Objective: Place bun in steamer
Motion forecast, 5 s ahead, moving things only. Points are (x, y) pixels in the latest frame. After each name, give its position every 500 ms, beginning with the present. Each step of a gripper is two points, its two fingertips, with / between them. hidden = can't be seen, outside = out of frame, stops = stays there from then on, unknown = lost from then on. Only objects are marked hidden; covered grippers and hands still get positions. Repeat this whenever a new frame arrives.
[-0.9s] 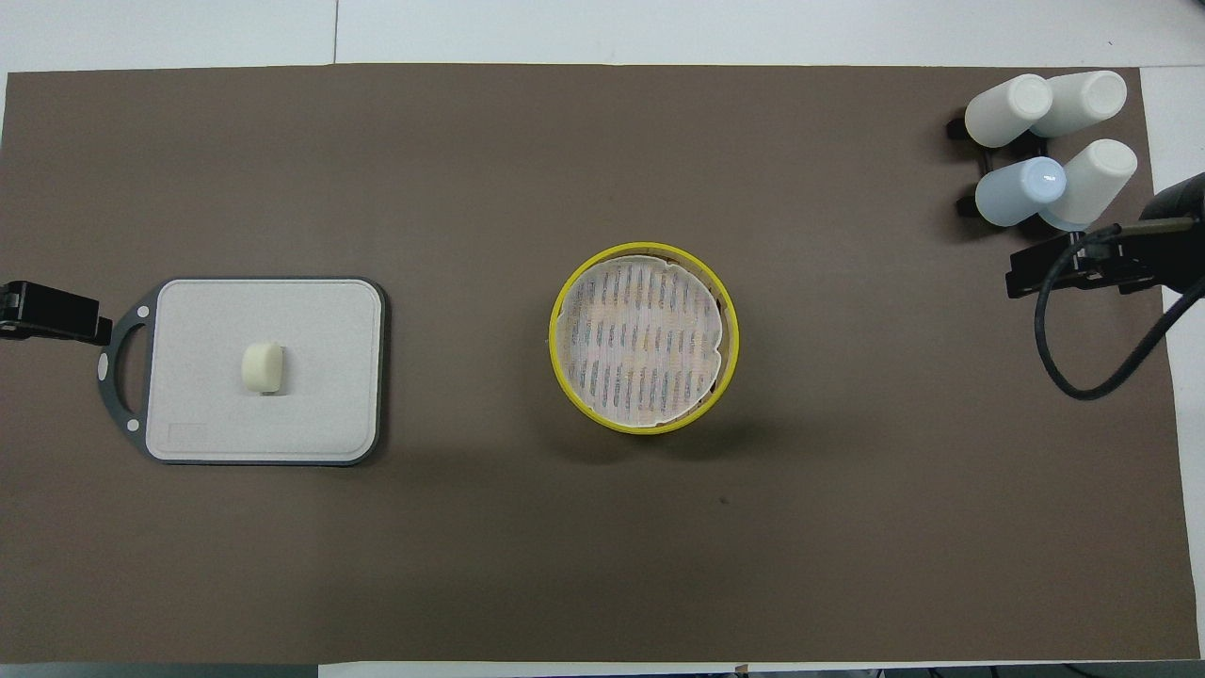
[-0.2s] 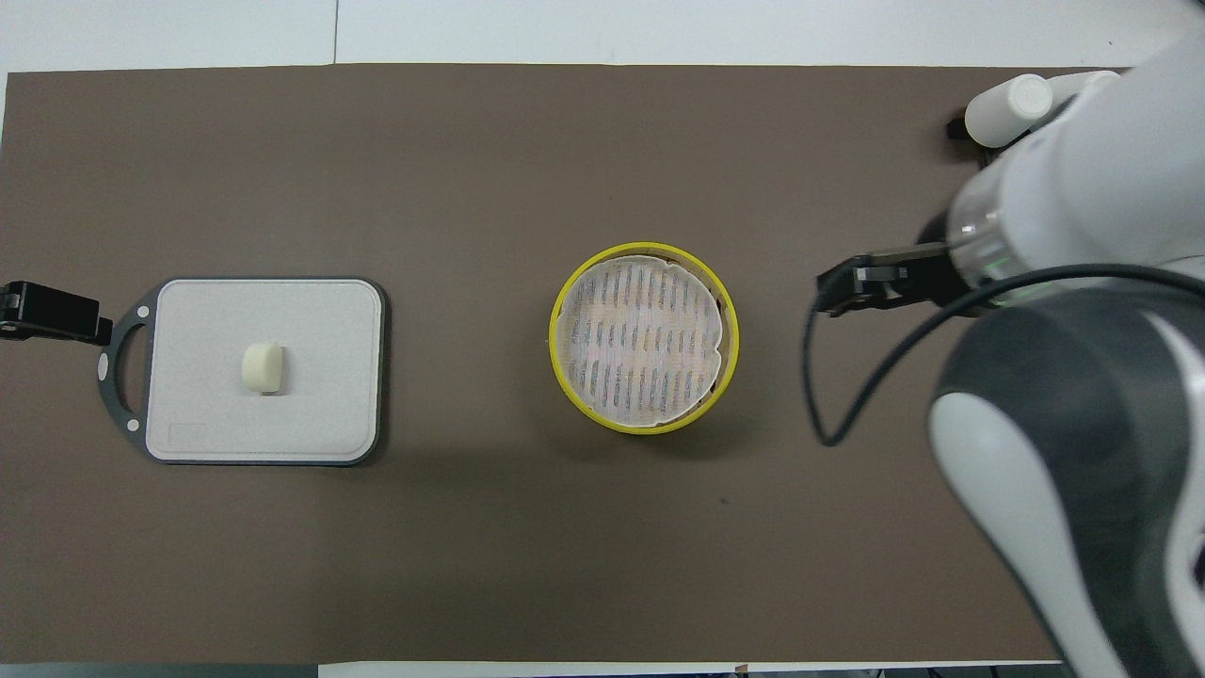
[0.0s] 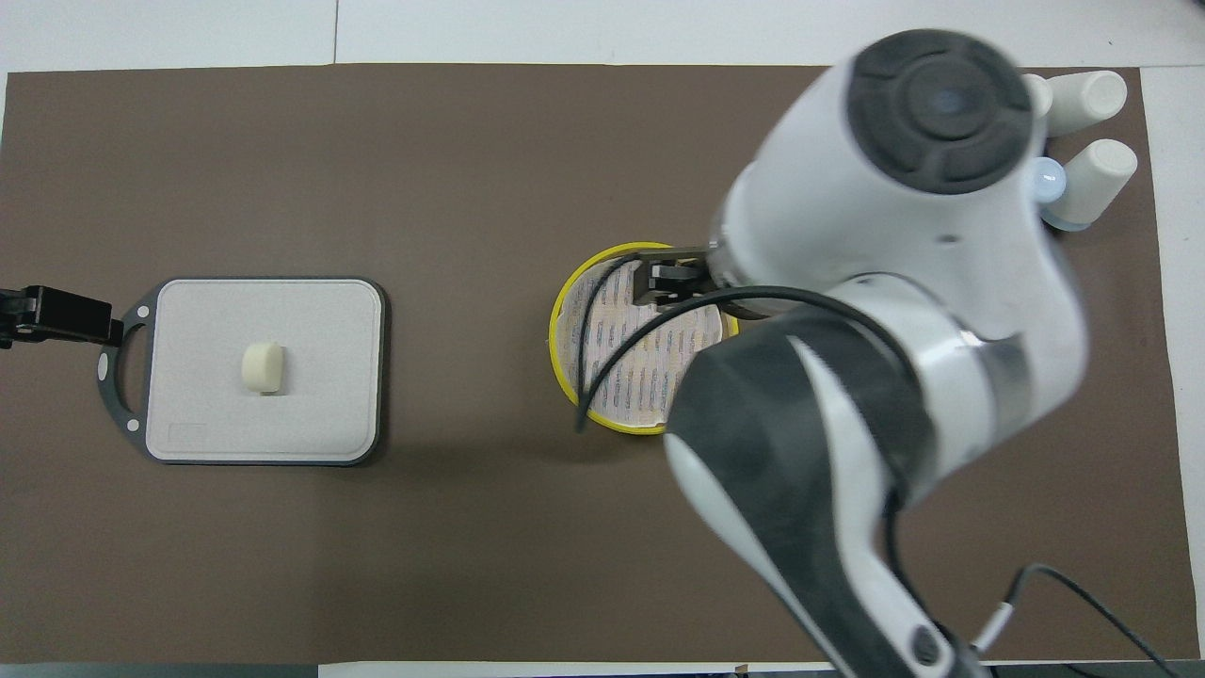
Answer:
small white bun: (264, 367) (264, 367) (264, 367) (264, 367) (264, 362) (291, 308) hidden hidden hidden (619, 341) hidden
yellow-rimmed steamer lid: (644, 337) (644, 337) (644, 337) (645, 337) (659, 340) (858, 283) (950, 257) (996, 245) (995, 245) (975, 247) (751, 283)
robot's left gripper: (110, 332)/(6, 336) (249, 389)/(175, 389) (290, 381)/(223, 380) (288, 374)/(231, 372) (267, 370)/(258, 370) (269, 323)/(259, 324) (515, 287)/(504, 291) (636, 344)/(625, 347) (650, 338)/(611, 350) (530, 307)/(453, 338) (209, 336)/(114, 352)
robot's right gripper: (754, 300)/(658, 299) (589, 330)/(508, 331) (584, 346)/(513, 347) (562, 354)/(549, 354) (562, 347)/(555, 347) (724, 296)/(716, 297) (902, 283)/(894, 285) (896, 287)/(888, 290) (896, 287)/(887, 290) (886, 287)/(878, 289) (644, 300)/(636, 302)

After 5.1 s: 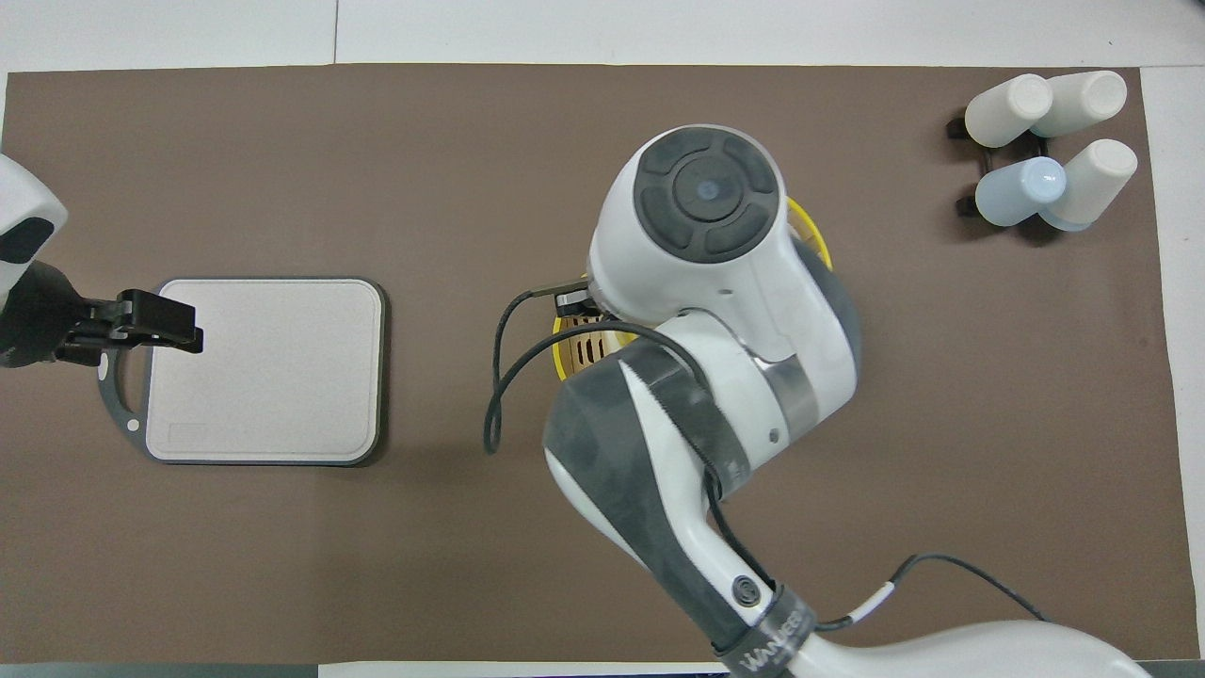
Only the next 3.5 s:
yellow-rimmed steamer lid: (721, 288) (660, 321) (651, 333) stops
robot's left gripper: (192, 339)/(95, 353) (150, 341)/(47, 349) (146, 348)/(41, 357) (147, 340)/(43, 348) (118, 328)/(12, 336) stops
robot's right gripper: (618, 305)/(610, 306) (571, 328)/(563, 328) (564, 341)/(557, 341) (555, 346)/(547, 346) (563, 343)/(527, 345) (713, 280)/(629, 277) (972, 306)/(872, 301) (1085, 303)/(985, 305)

